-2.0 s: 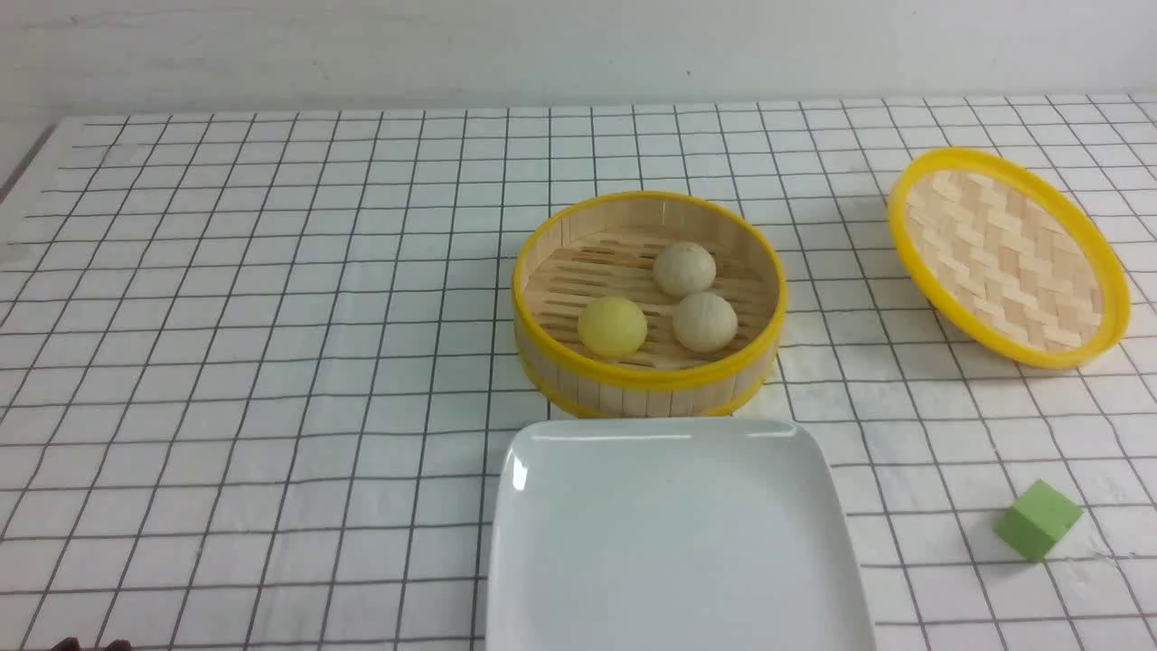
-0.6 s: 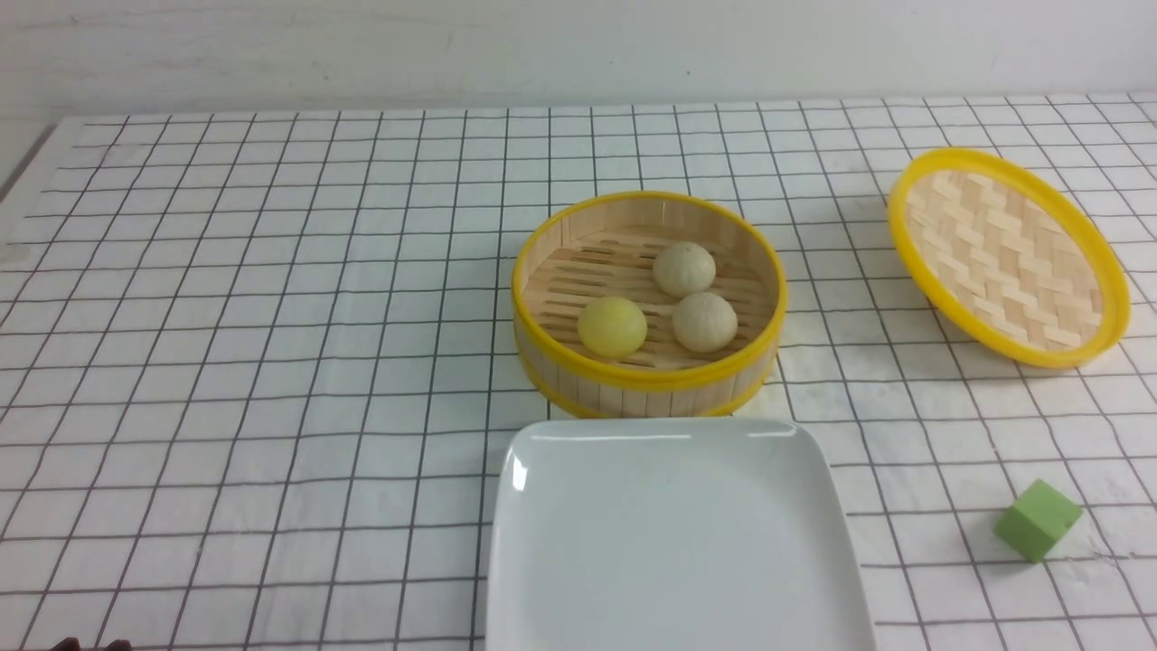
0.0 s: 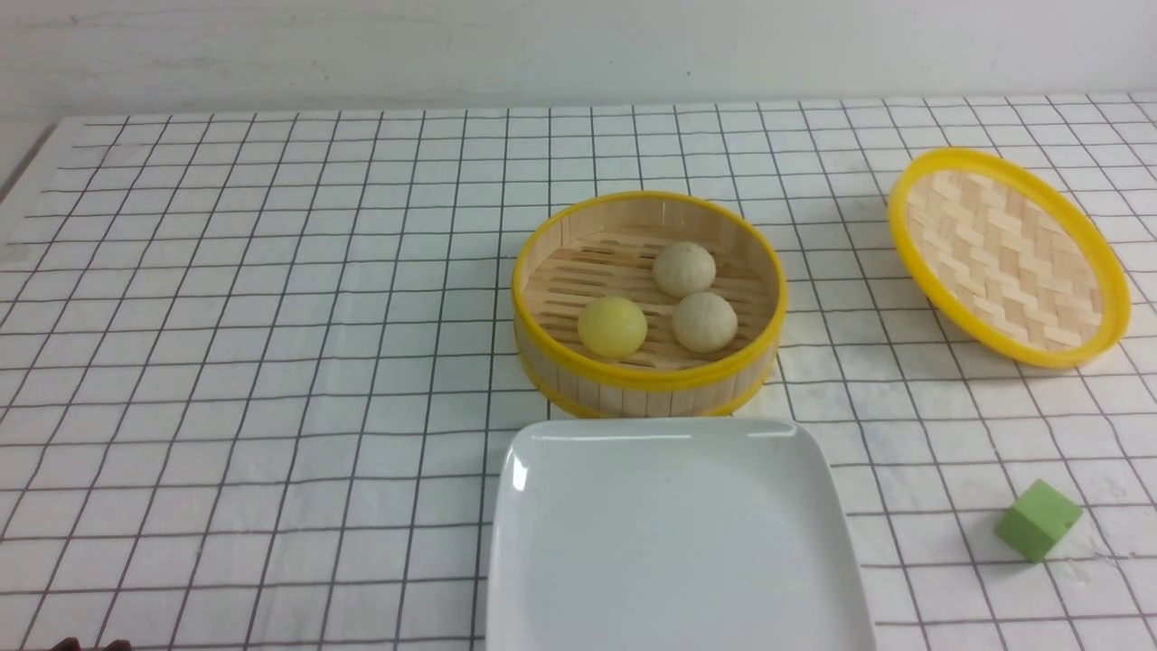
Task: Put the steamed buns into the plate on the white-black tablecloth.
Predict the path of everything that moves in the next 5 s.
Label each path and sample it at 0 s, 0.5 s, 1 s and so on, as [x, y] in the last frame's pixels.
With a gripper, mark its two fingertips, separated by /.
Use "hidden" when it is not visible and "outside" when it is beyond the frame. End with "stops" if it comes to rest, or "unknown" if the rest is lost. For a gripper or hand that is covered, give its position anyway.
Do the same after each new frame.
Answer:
white steamed bun: [703, 322] [703, 322] [703, 322] [703, 322] [703, 322] [703, 322] [703, 322] [703, 322] [704, 322] [707, 321] [726, 215]
robot's left gripper: outside outside [19, 536]/[44, 521] outside [47, 499]/[95, 504] [161, 251]/[207, 268] [315, 205]/[350, 219] stops
robot's right gripper: outside outside outside outside [1055, 65]/[1073, 56] [882, 96]/[897, 84] [749, 224]/[764, 213] [705, 307]/[726, 283] [702, 314]/[725, 289] [697, 331]/[719, 308] [715, 272]/[717, 271]

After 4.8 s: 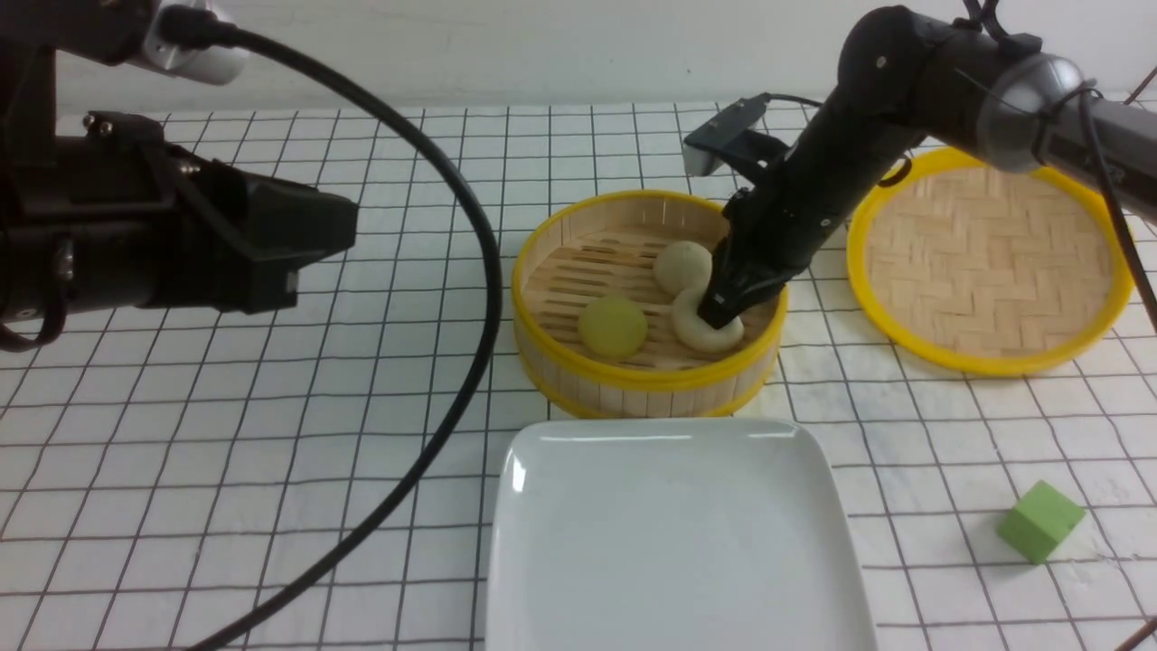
white steamed bun: [707, 320] [755, 58] [810, 241] [783, 429] [768, 474] [767, 495] stops
white steamed bun: [683, 269] [683, 269] [683, 269] [683, 269] [683, 269] [683, 269] [684, 269] [685, 269] [718, 166] [756, 117] [723, 473]
robot's right gripper: [708, 318]/[710, 317] [761, 32]/[764, 31] [843, 149]/[847, 148] [785, 457]/[787, 456] [766, 472]/[771, 467] [737, 416]/[772, 385] [688, 193]/[721, 171] [677, 270]/[707, 249] [700, 213]/[702, 211] [765, 68]/[768, 66] [709, 476]/[711, 474]

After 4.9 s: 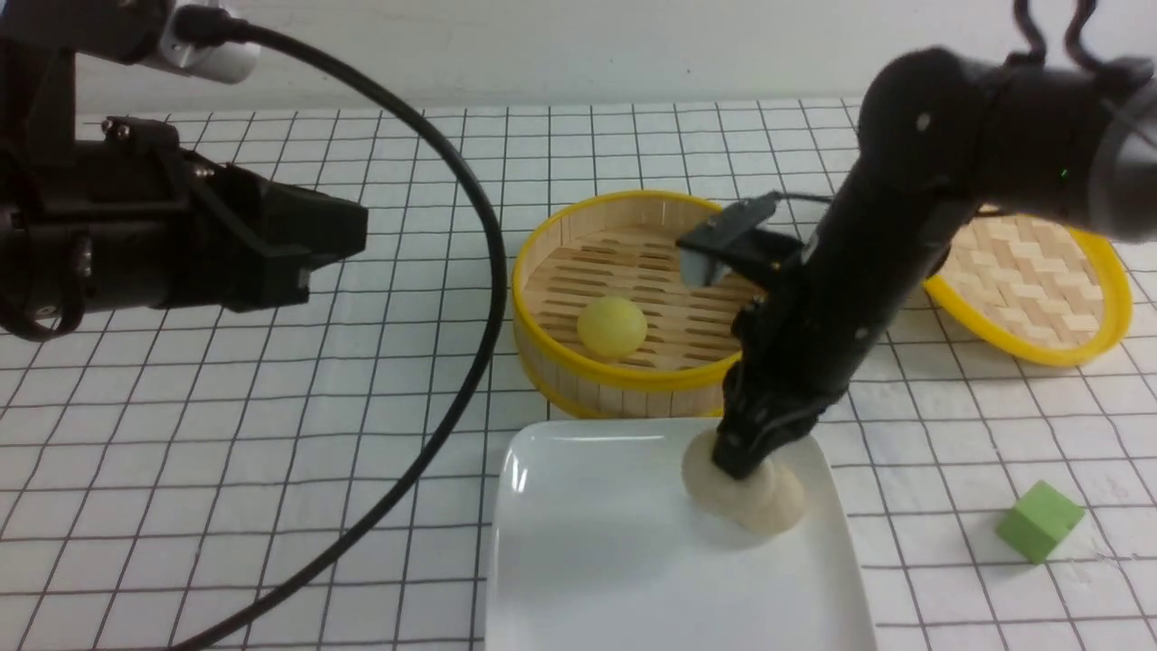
white steamed bun: [727, 470] [707, 484] [686, 498] [674, 506] stops
yellow steamed bun: [611, 327] [611, 327] [611, 327] [611, 327] [611, 327] [611, 327] [611, 328] [614, 317] [620, 287] [627, 341] [622, 493]
robot's left gripper: [329, 212]/[362, 226] [333, 219]/[366, 232] [334, 219]/[367, 233] [343, 234]/[375, 247] [457, 259]/[480, 268] [568, 241]/[590, 260] [600, 287]/[621, 306] [625, 284]/[626, 285] [642, 230]/[642, 230] [626, 246]/[626, 246] [638, 447]/[639, 448]
robot's right gripper: [727, 453]/[729, 451] [670, 471]/[671, 469] [661, 501]/[677, 477] [667, 314]/[701, 254] [1038, 108]/[1098, 30] [1107, 144]/outside [1052, 283]/[1105, 209] [1052, 284]/[1105, 209] [1068, 277]/[1122, 200] stops

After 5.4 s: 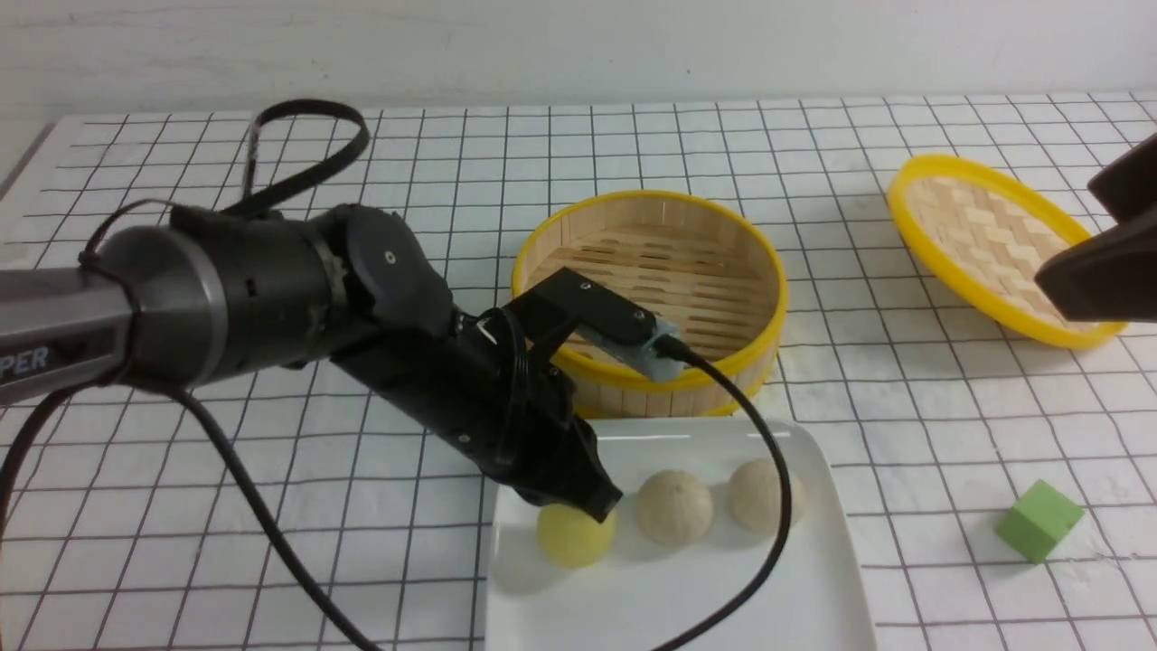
robot's left gripper: [602, 495]/[603, 496] [598, 493]/[600, 494] [597, 508]/[604, 514] [611, 416]/[657, 452] [548, 163]/[607, 222] outside outside outside [72, 384]/[140, 439] [89, 421]/[137, 461] [66, 482]/[114, 513]
robot's right gripper: [1053, 286]/[1103, 208] [1047, 289]/[1095, 210] [1032, 298]/[1075, 217] [1029, 299]/[1070, 218] [1044, 216]/[1098, 133] outside outside outside outside outside outside

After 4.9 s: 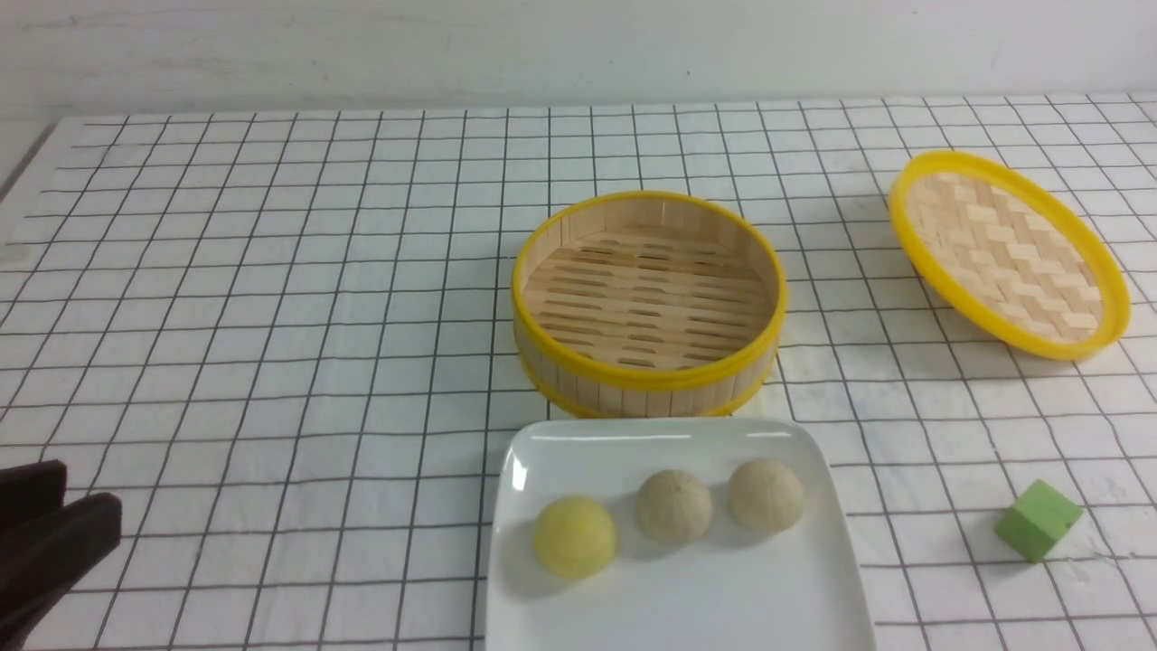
robot's left gripper: [54, 477]/[103, 511] [64, 563]/[112, 564] [1, 635]/[53, 628] outside stops

